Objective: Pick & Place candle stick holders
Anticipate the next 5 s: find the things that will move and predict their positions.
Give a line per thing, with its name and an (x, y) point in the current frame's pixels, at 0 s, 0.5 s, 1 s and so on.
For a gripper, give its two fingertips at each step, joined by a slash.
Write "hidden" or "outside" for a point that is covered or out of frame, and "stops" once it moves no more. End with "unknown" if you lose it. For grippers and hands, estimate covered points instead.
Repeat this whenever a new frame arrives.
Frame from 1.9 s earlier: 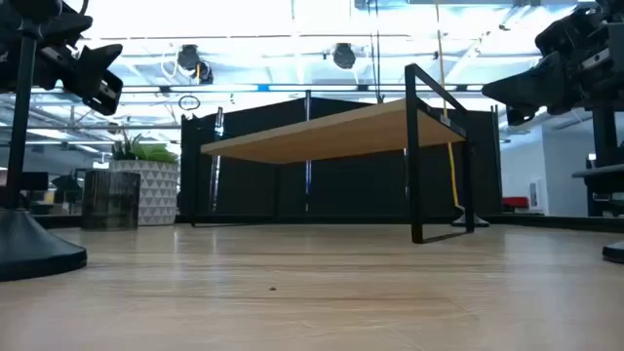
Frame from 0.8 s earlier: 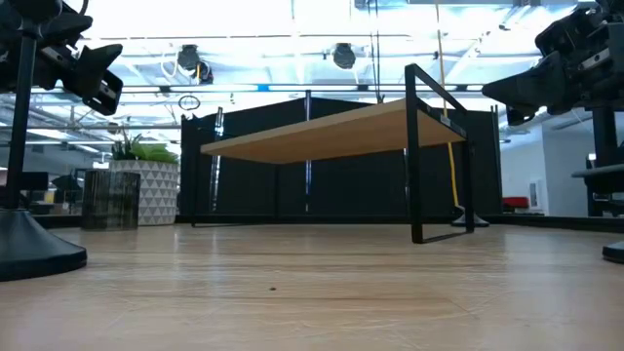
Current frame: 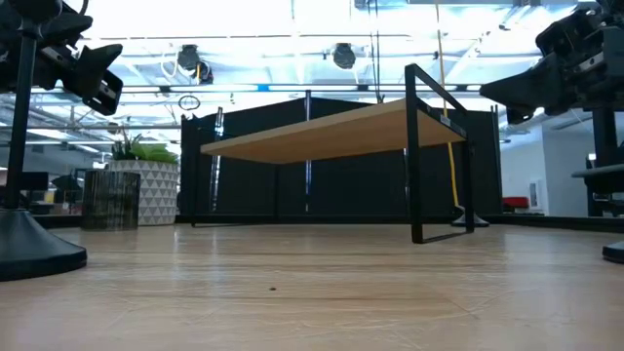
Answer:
robot's left gripper: (117, 48)/(85, 22) (117, 48)/(86, 22) (147, 30)/(132, 4) (161, 57)/(157, 33) (151, 78)/(157, 59) (151, 75)/(157, 53) (138, 113)/(152, 96) (129, 112)/(145, 98) (124, 120)/(141, 112) (113, 124)/(133, 117) (116, 127)/(147, 116)
robot's right gripper: (480, 103)/(480, 103) (478, 80)/(478, 80) stops

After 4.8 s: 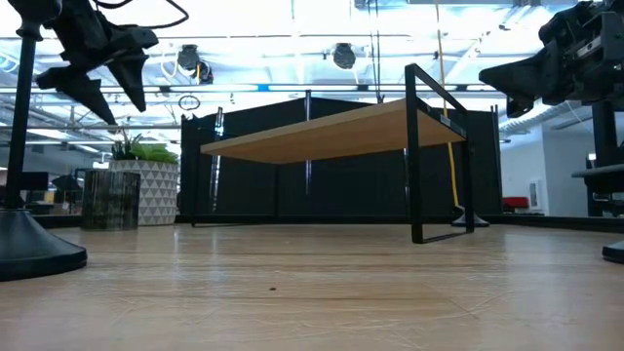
ribbed gray cylindrical candle holder: (111, 200) (111, 200) (111, 200) (111, 200) (111, 200) (108, 198) (106, 193) (118, 161) (156, 85) (195, 58) (241, 36)
robot's left gripper: (115, 124)/(145, 112) (122, 145)/(154, 140) (121, 167)/(152, 171) (113, 177)/(143, 181) (113, 184)/(138, 191) (123, 189)/(127, 191) (124, 190)/(125, 190) (131, 152)/(131, 152) (170, 58)/(170, 58) (210, 32)/(210, 32) (252, 9)/(252, 9)
robot's right gripper: (479, 77)/(479, 77) (479, 77)/(479, 77) (479, 77)/(479, 77) (479, 77)/(479, 77) (479, 77)/(479, 77) (479, 77)/(479, 77) (479, 77)/(479, 77) (479, 77)/(479, 77) (479, 77)/(479, 77) (481, 44)/(481, 44) (472, 5)/(472, 5)

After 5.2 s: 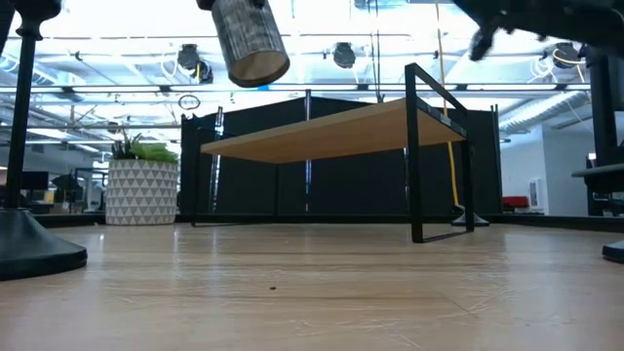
ribbed gray cylindrical candle holder: (249, 35) (252, 34) (262, 32) (264, 31) (277, 29) (288, 31) (291, 33) (293, 34) (293, 34) (296, 43) (316, 73)
robot's left gripper: (260, 9)/(260, 9) (263, 9)/(263, 9) (272, 6)/(272, 6) (273, 5)/(273, 5) outside (296, 1)/(296, 1) (299, 1)/(299, 1) (301, 0)/outside (299, 2)/outside outside (250, 7)/outside
robot's right gripper: outside outside/(353, 8) outside/(310, 36) (284, 5)/(287, 51) (279, 18)/(284, 62) (274, 22)/(279, 66) (274, 22)/(279, 63) (274, 22)/(279, 64) (274, 23)/(279, 64) (274, 32)/(282, 70) (297, 76)/(310, 100)

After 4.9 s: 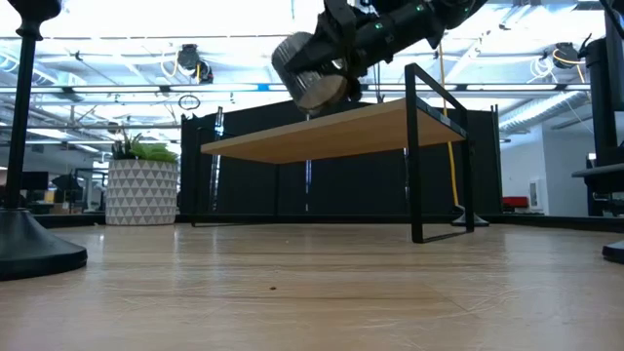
ribbed gray cylindrical candle holder: (309, 73) (345, 70) (384, 74) (393, 81) (399, 86) (402, 88) stops
robot's left gripper: outside (240, 31)/(249, 15) (215, 44)/(225, 26) (210, 63)/(220, 42) stops
robot's right gripper: (289, 68)/(301, 95) (327, 73)/(341, 90) (366, 80)/(381, 94) (370, 78)/(383, 106) (375, 91)/(388, 116) (375, 92)/(389, 118) stops

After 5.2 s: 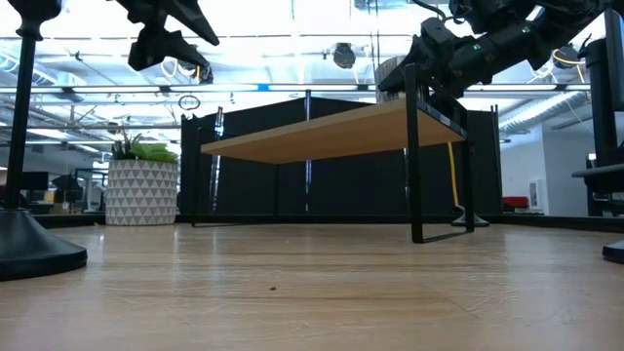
robot's right gripper: (377, 88)/(388, 121) (377, 88)/(388, 122) (378, 87)/(388, 121) (378, 88)/(388, 121) (378, 92)/(389, 122) (383, 78)/(390, 111) (384, 74)/(390, 107) (388, 47)/(391, 83) outside/(404, 28) outside/(418, 7) outside/(420, 8)

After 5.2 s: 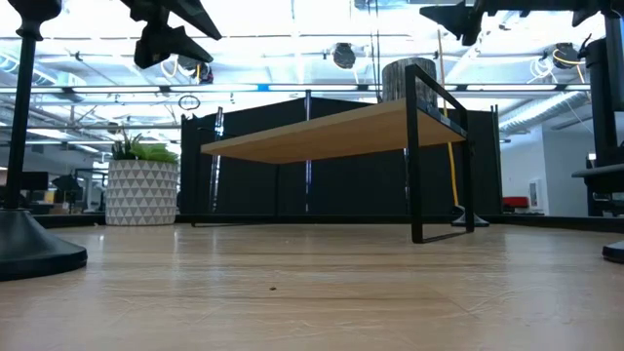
robot's left gripper: (214, 61)/(221, 39) (214, 61)/(221, 39) (214, 61)/(221, 39) (214, 61)/(221, 39) (214, 61)/(221, 39) (213, 59)/(220, 37) (204, 59)/(211, 35) (190, 62)/(197, 37) (185, 66)/(191, 43) (183, 67)/(190, 44) (122, 37)/(130, 0)
robot's right gripper: outside/(420, 10) outside/(438, 31) (461, 7)/(464, 46) (468, 25)/(472, 61) (481, 27)/(480, 66) (481, 73)/(479, 101) (471, 97)/(469, 112) (470, 108)/(469, 113) (475, 94)/(475, 94) (496, 93)/(495, 94) (496, 96)/(496, 96)

